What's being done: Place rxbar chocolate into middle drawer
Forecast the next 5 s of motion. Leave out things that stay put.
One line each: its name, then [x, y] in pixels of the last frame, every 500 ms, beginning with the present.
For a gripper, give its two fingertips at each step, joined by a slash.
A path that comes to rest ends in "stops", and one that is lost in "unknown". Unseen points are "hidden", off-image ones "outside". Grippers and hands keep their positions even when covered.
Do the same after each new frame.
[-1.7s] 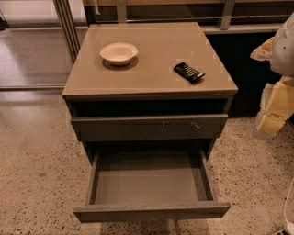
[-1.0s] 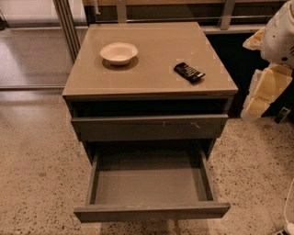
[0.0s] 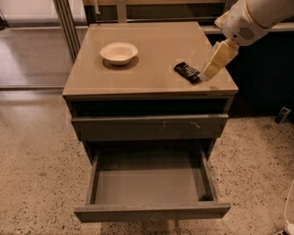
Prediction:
robot gripper: [203, 79]/[205, 67] [193, 73]/[196, 63] [188, 73]/[192, 63] [186, 74]/[190, 64] [183, 72]/[189, 64] [181, 72]/[187, 63] [178, 73]/[185, 63] [176, 75]/[183, 64] [174, 79]/[181, 67] [175, 79]/[181, 66] [176, 76]/[183, 66]

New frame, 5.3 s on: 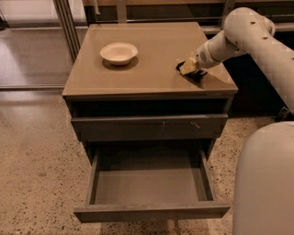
black chocolate rxbar: [192, 71] [194, 70] [194, 70] [194, 71] [194, 72] [191, 70] [189, 67] [188, 72] [189, 82] [189, 92] [188, 102]
robot gripper: [181, 73]/[187, 67] [184, 72]/[189, 66] [185, 73]/[189, 67] [185, 73]/[189, 67] [184, 74]/[189, 68] [182, 73]/[185, 66] [179, 71]/[182, 64] [178, 76]/[181, 69] [180, 86]/[181, 77] [181, 97]/[181, 87] [180, 108]/[179, 97]

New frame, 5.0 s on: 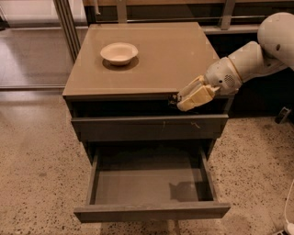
black chocolate rxbar: [188, 102] [188, 113] [186, 134] [183, 150] [181, 157] [178, 164] [176, 170] [172, 174] [171, 176] stops
robot gripper: [180, 108]/[179, 97] [180, 119]/[178, 107] [178, 140]/[177, 127] [176, 157]/[174, 144] [174, 164]/[173, 151] [173, 171]/[171, 158] [170, 177]/[169, 163] [167, 180]/[166, 168] [166, 183]/[164, 170] [165, 184]/[164, 171] [164, 185]/[163, 170]

